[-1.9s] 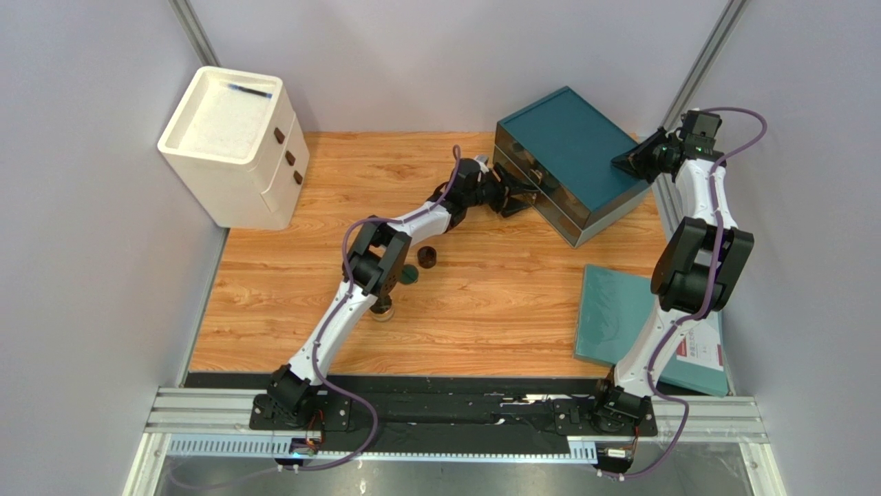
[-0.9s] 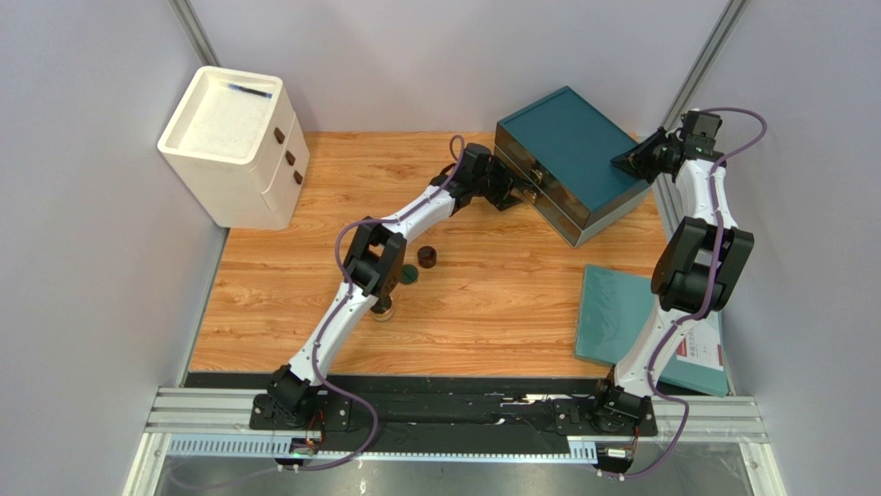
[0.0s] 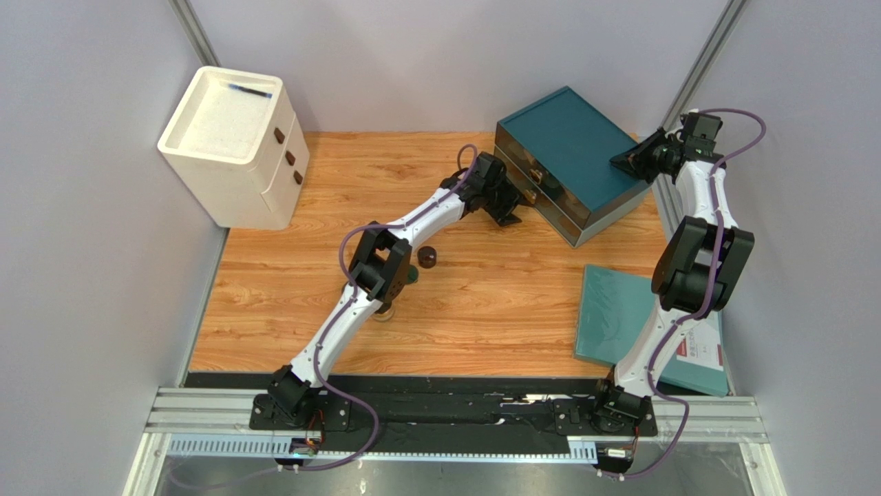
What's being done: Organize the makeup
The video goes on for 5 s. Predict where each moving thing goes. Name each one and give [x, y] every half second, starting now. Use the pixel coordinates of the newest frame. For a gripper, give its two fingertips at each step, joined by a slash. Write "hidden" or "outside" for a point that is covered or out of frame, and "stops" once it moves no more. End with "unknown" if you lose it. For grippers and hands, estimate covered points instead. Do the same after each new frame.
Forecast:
teal drawer organizer: [575, 164] [575, 164] [575, 164] [575, 164] [575, 164] [564, 169] [552, 173] stops
clear plastic drawer: [552, 189] [552, 189] [552, 189] [552, 189] [552, 189] [538, 192] [525, 195] stops
robot's left gripper: [519, 219]/[530, 206] [510, 219]/[523, 205] [506, 196]/[523, 186] [491, 226]/[508, 218] [489, 228]/[506, 220] [483, 222]/[500, 214] [475, 223]/[495, 213] [468, 218]/[486, 204] [476, 224]/[490, 209] [486, 213]/[498, 198] [489, 213]/[502, 199]
robot's right gripper: [613, 163]/[614, 165] [613, 163]/[614, 164] [611, 160]/[611, 161] [620, 121]/[620, 121] [633, 126]/[633, 127] [606, 138]/[606, 139] [589, 162]/[589, 163] [640, 103]/[640, 103] [587, 154]/[587, 154] stops

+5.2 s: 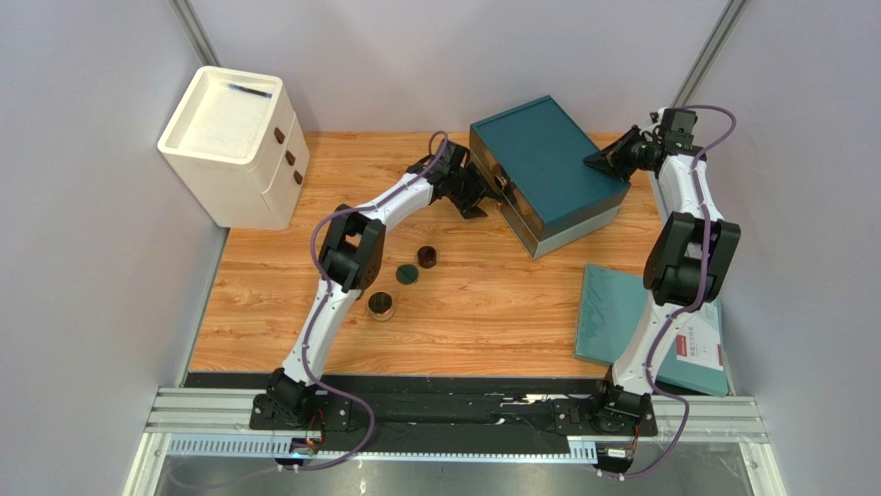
clear plastic drawer: [522, 196] [520, 196] [509, 201] [490, 210] stops
small dark brown jar: [427, 256] [427, 256] [427, 256] [427, 256] [427, 256] [427, 256] [427, 256] [429, 247] [432, 236] hidden hidden
robot's left gripper: [487, 214]/[500, 200] [486, 216]/[498, 204] [471, 221]/[483, 208] [452, 231]/[467, 216] [438, 192]/[463, 184] [407, 255]/[441, 257] [410, 263]/[441, 266] [416, 264]/[433, 266] [434, 226]/[451, 227] [477, 199]/[493, 199] [490, 223]/[506, 223]

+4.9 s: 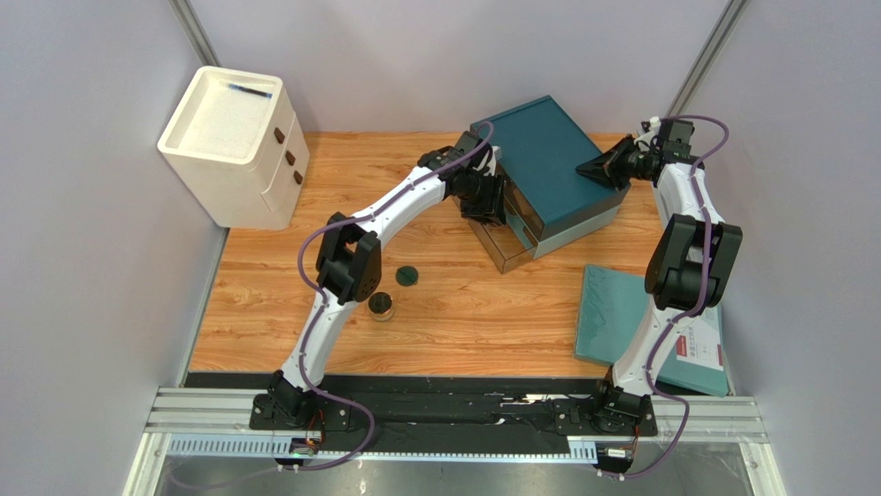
powder jar with black lid: [380, 306] [380, 306] [380, 306] [380, 306] [380, 306] [388, 305] [422, 259] [472, 211] [488, 209] [502, 221] [494, 231]
robot's left gripper: [489, 223]/[504, 223] [491, 216]/[510, 217] [438, 239]/[460, 241] [383, 279]/[418, 287] [371, 303]/[406, 310] [376, 317]/[399, 321] [421, 252]/[443, 254] [471, 223]/[491, 218] [487, 216]/[505, 209] [488, 219]/[516, 207] [450, 219]/[482, 213]

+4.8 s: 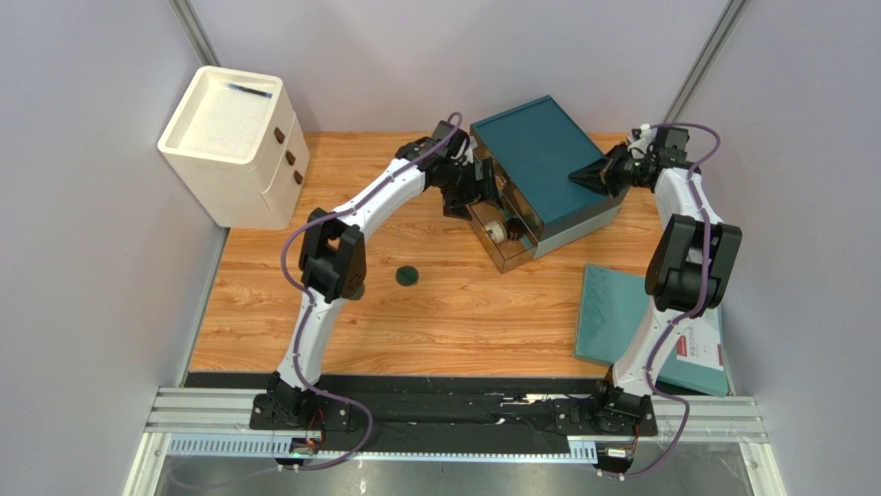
dark green round compact: [407, 274] [407, 274] [407, 274] [411, 273] [459, 203] [482, 206] [485, 215] stops
dark green round compact: [354, 289] [354, 289] [354, 289] [354, 289] [354, 289] [354, 289] [354, 289] [354, 289] [355, 289] [363, 283] [421, 232]
robot's left gripper: [472, 217]/[500, 208] [407, 256]/[440, 257] [393, 272]/[424, 275] [411, 278]/[411, 278] [465, 191]/[465, 191] [467, 208]/[493, 199] [397, 229]/[431, 221] [332, 303]/[366, 287] [338, 294]/[367, 280] [359, 286]/[359, 286] [436, 193]/[436, 193]

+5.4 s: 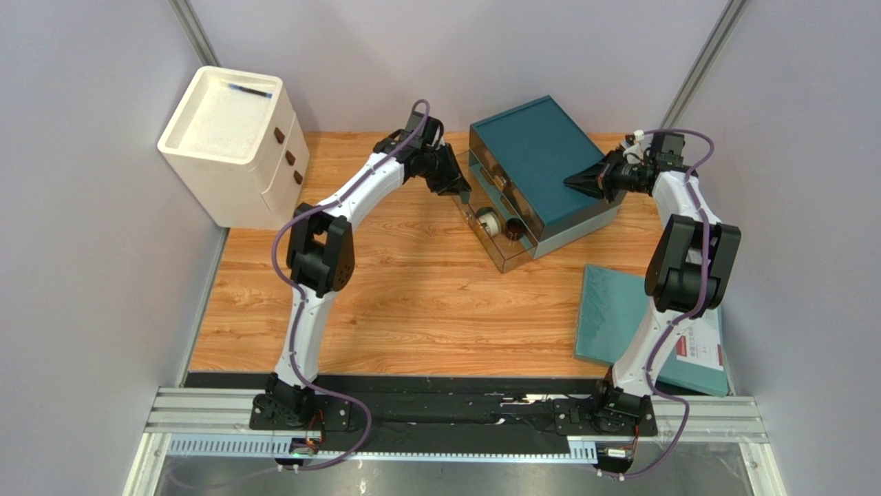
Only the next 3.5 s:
clear plastic drawer: [489, 211] [489, 211] [489, 211] [494, 209] [514, 200] [526, 194] stops
dark green round compact: [464, 194] [488, 198] [492, 200] [497, 200] [501, 198] hidden hidden hidden
robot's left gripper: [464, 192]/[470, 189] [478, 183]/[497, 169] [457, 209]/[457, 208] [471, 228]/[471, 228] [513, 218]/[513, 218] [496, 222]/[496, 222] [416, 213]/[444, 213] [354, 242]/[393, 251]
robot's right gripper: [565, 186]/[566, 187] [564, 188]/[565, 189] [564, 188]/[565, 189] [564, 188]/[565, 189] [564, 188]/[564, 189] [564, 188]/[564, 189] [554, 180]/[556, 183] [530, 154]/[567, 161]

